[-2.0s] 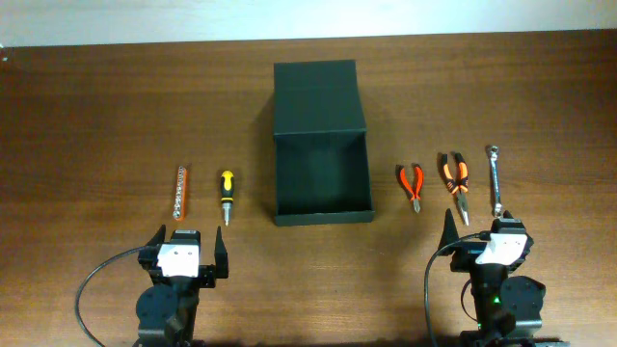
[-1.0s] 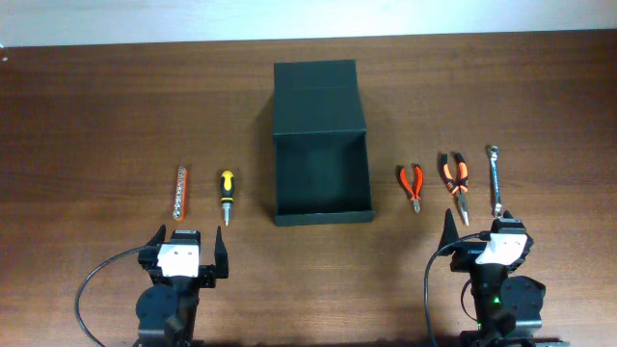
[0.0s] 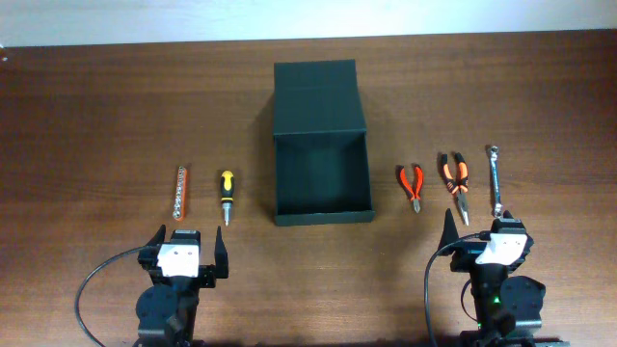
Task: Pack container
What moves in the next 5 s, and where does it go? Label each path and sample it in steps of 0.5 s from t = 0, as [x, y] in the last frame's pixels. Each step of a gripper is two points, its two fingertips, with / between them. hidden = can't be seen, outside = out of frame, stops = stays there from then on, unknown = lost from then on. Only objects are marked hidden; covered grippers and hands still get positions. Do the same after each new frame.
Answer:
robot's left gripper: [166, 228]/[218, 230] [166, 228]/[218, 230] [162, 226]/[215, 226] [163, 224]/[216, 226] [165, 228]/[218, 231] [165, 227]/[218, 230] [170, 238]/[221, 242] [170, 239]/[221, 242] [170, 239]/[221, 242] [171, 242]/[221, 246] [171, 244]/[222, 247]
robot's right gripper: [450, 212]/[502, 213] [450, 212]/[502, 213] [450, 211]/[503, 212] [450, 209]/[505, 204] [478, 170]/[544, 169] [460, 157]/[513, 168] [469, 140]/[522, 144] [442, 160]/[487, 158] [441, 155]/[484, 151] [454, 148]/[501, 148] [490, 160]/[534, 166]

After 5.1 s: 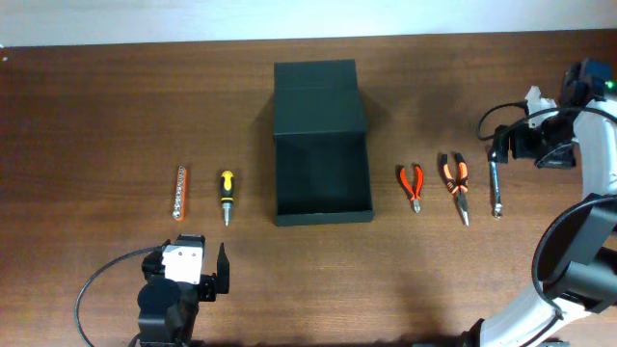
robot's right gripper: [490, 158]/[535, 162] [496, 161]/[542, 160] [482, 177]/[524, 177] stops

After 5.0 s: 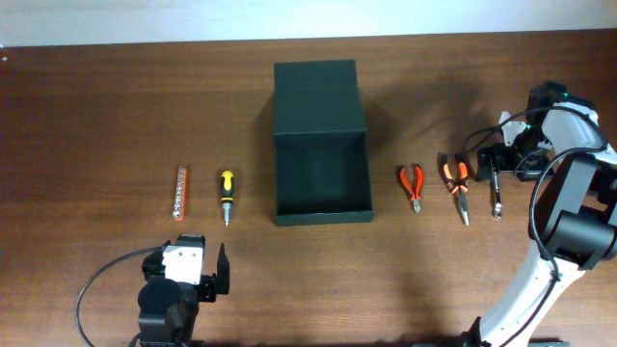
silver wrench: [495, 181] [495, 181] [495, 181] [497, 182] [500, 182] [502, 182] [505, 176] [508, 170] [518, 143] [461, 108] [388, 121]
robot's right gripper: [479, 179]/[520, 179] [480, 181]/[521, 181] [482, 184]/[518, 184] [490, 184]/[510, 184] [497, 184]/[503, 184] [499, 184]/[501, 184] [500, 184]/[500, 184] [503, 176]/[503, 176] [515, 142]/[515, 142] [456, 98]/[457, 98] [382, 124]/[383, 124]

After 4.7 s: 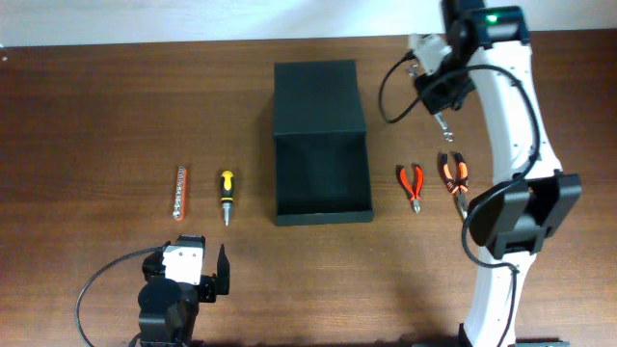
silver wrench: [431, 103] [359, 133] [344, 140] [330, 147] [326, 151] [324, 162] [325, 173] [325, 179] [320, 186] [311, 196] [311, 196]
robot's right gripper: [426, 106]/[426, 105] [359, 136]/[359, 136] [334, 151]/[334, 151] [328, 150]/[329, 149] [324, 153]/[324, 153] [323, 164]/[323, 163] [321, 168]/[321, 167] [325, 183]/[325, 182] [322, 183]/[325, 180] [319, 186]/[327, 178] [311, 163]/[323, 151]

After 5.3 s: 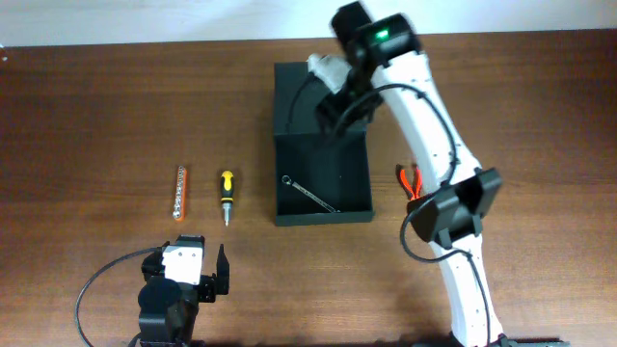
robot's right gripper: [326, 131]/[354, 111] [409, 82]/[453, 88] [454, 94]/[505, 102] [440, 150]/[486, 148] [436, 166]/[479, 163] [475, 164]/[521, 168] [471, 169]/[514, 172] [457, 186]/[498, 188] [456, 177]/[497, 181] stops

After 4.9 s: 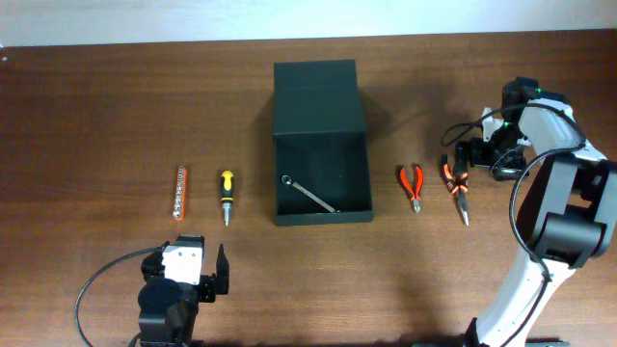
orange and black long-nose pliers: [457, 186] [457, 186] [460, 186] [463, 188] [467, 186] [472, 175] [471, 159] [438, 138] [379, 156] [356, 158] [334, 160]
robot's right gripper: [455, 174]/[496, 179] [455, 175]/[495, 180] [465, 176]/[486, 179] [472, 178]/[474, 178] [473, 179]/[474, 179] [475, 174]/[475, 174] [488, 143]/[488, 143] [442, 114]/[443, 114] [363, 137]/[364, 136] [326, 145]/[326, 144] [318, 140]/[318, 139]

